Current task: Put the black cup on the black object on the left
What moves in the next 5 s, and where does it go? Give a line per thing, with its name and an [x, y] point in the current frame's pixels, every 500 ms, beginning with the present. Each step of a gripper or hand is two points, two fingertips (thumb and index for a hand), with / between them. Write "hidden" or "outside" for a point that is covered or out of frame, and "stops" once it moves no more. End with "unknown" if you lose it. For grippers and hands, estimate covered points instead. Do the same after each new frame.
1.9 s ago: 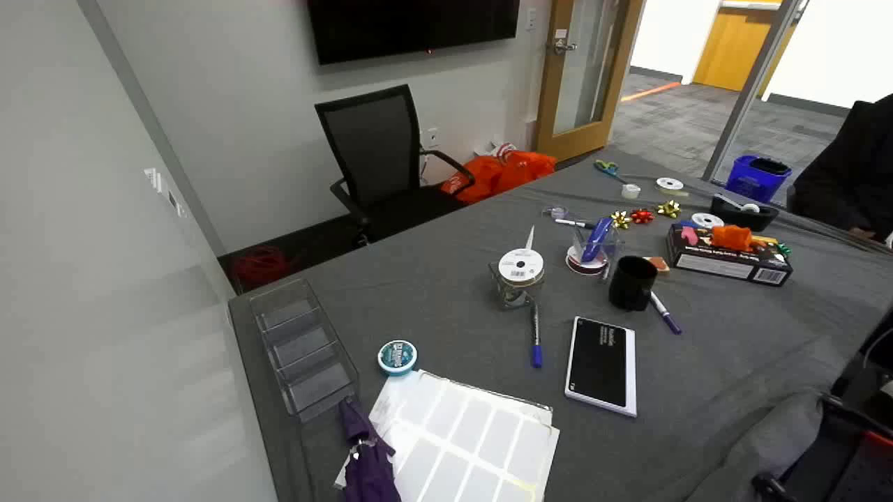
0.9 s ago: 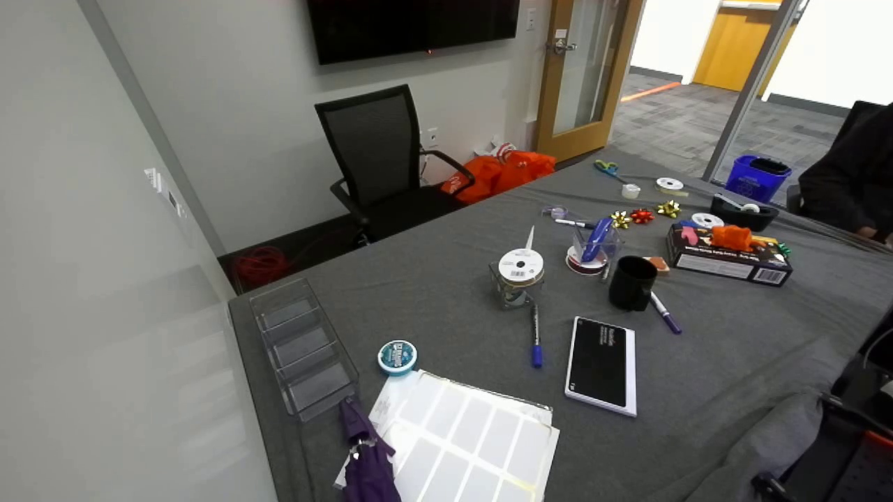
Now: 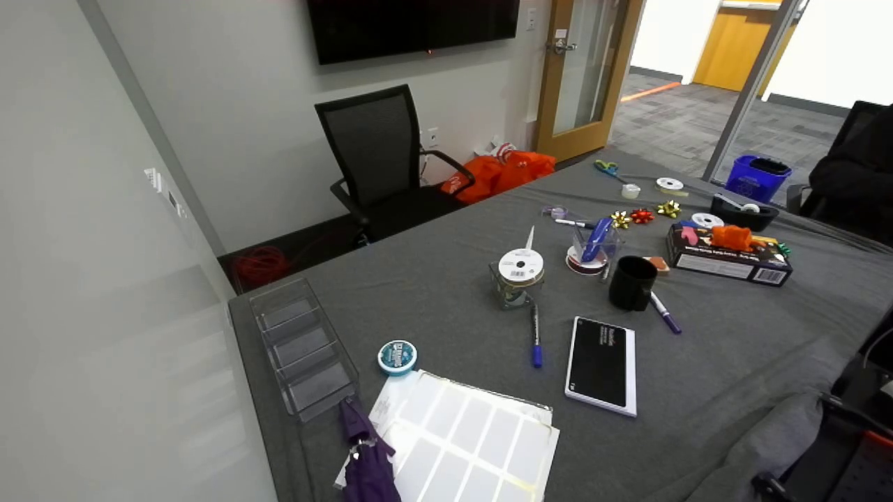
person's hand: outside [883, 209]/[887, 219] [877, 211]/[883, 221] [874, 207]/[881, 217] [883, 188]/[887, 200] [887, 189]/[890, 201] [883, 211]/[888, 221] [873, 224]/[880, 232] [869, 229]/[876, 236] outside outside
gripper: outside outside/[831, 151] [818, 191]/[759, 197] [757, 212]/[705, 209] [749, 210]/[697, 207] [718, 212]/[672, 209] [704, 247]/[660, 246] [688, 274]/[646, 273] [662, 288]/[623, 286] [661, 290]/[623, 291] [661, 291]/[626, 294]

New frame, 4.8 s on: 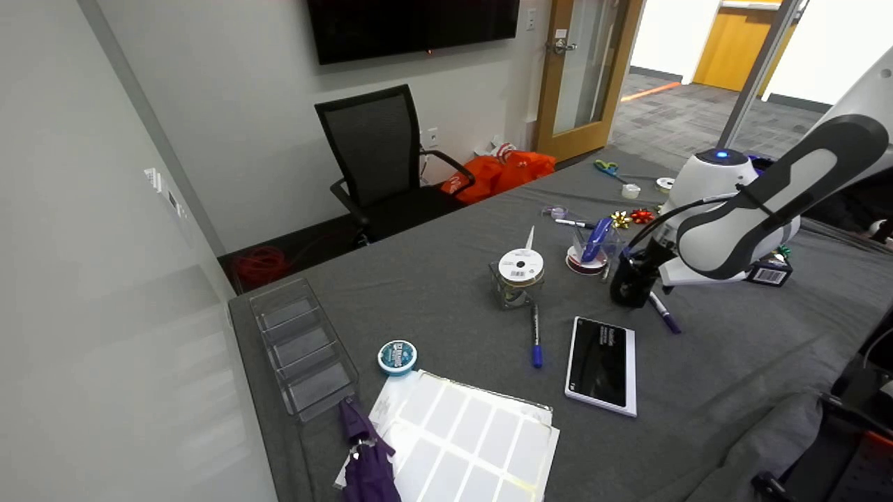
black cup: [632, 282] [633, 277] [634, 273] [636, 270] [649, 277] [661, 284] [673, 311] [673, 324] [664, 333] [641, 340] [622, 330]
gripper: [663, 290]/[626, 293] [653, 294]/[629, 296] [644, 296]/[637, 297] [644, 288]/[637, 288] [647, 265]/[640, 264] [669, 287]/[661, 286] [688, 333]/[679, 333] [682, 344]/[674, 343] [677, 356]/[669, 355] [641, 367]/[633, 365] [628, 351]/[620, 348]

